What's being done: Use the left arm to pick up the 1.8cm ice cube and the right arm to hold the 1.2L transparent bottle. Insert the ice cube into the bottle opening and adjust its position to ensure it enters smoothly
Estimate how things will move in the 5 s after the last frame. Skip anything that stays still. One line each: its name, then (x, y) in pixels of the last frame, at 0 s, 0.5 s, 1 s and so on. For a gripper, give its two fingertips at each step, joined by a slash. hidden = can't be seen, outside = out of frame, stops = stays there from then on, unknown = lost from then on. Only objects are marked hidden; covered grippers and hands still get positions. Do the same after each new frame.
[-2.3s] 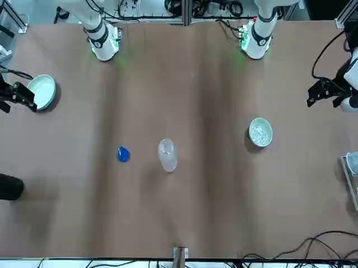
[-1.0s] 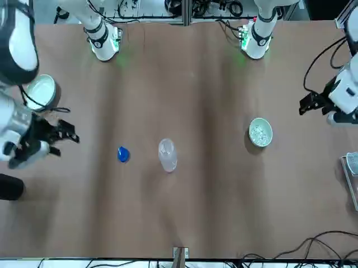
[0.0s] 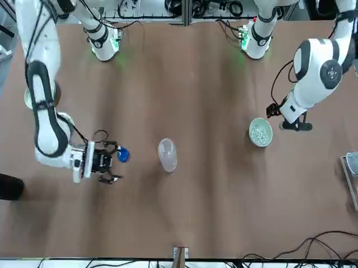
left gripper: (120, 147)/(122, 178) (143, 149)/(142, 173) (153, 148)/(152, 171) (159, 145)/(159, 167) (161, 144)/(163, 167) stops
right gripper: (268, 117)/(281, 125) (261, 125)/(270, 129) (256, 129)/(264, 132) (253, 133)/(260, 135) (251, 135)/(258, 136) (251, 135)/(258, 136) (252, 136)/(257, 136) (253, 136)/(258, 136) (255, 136)/(259, 136) (258, 135)/(263, 135) (262, 133)/(267, 133)

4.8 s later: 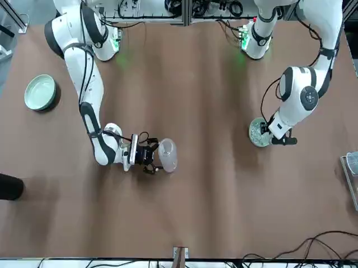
small ice cube: hidden hidden hidden (231, 124) (199, 123) (181, 132) (168, 141) (166, 144) (167, 145) hidden hidden
right gripper: (262, 133)/(267, 133) (262, 132)/(267, 132) (251, 128)/(257, 128) (226, 125)/(234, 123) (195, 124)/(202, 122) (177, 132)/(184, 130) (164, 141)/(172, 139) (162, 145)/(170, 143) (162, 146)/(170, 144) stops

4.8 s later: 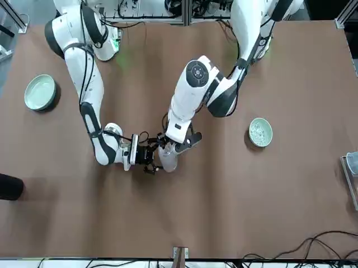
left gripper: (161, 144)/(163, 168) (160, 145)/(162, 169) (154, 149)/(155, 172) (138, 153)/(137, 177) (118, 153)/(113, 178) (91, 148)/(81, 172) (59, 143)/(39, 159) (41, 126)/(18, 134) (26, 112)/(0, 114) (27, 114)/(2, 114) (32, 116)/(8, 115)
right gripper: (162, 147)/(170, 145) (164, 146)/(176, 144) (188, 134)/(204, 138) (228, 120)/(248, 121) (259, 107)/(282, 107) (276, 95)/(301, 95) (280, 92)/(305, 92) (290, 97)/(315, 97) (301, 102)/(327, 102) (310, 101)/(336, 103) (309, 101)/(334, 102)

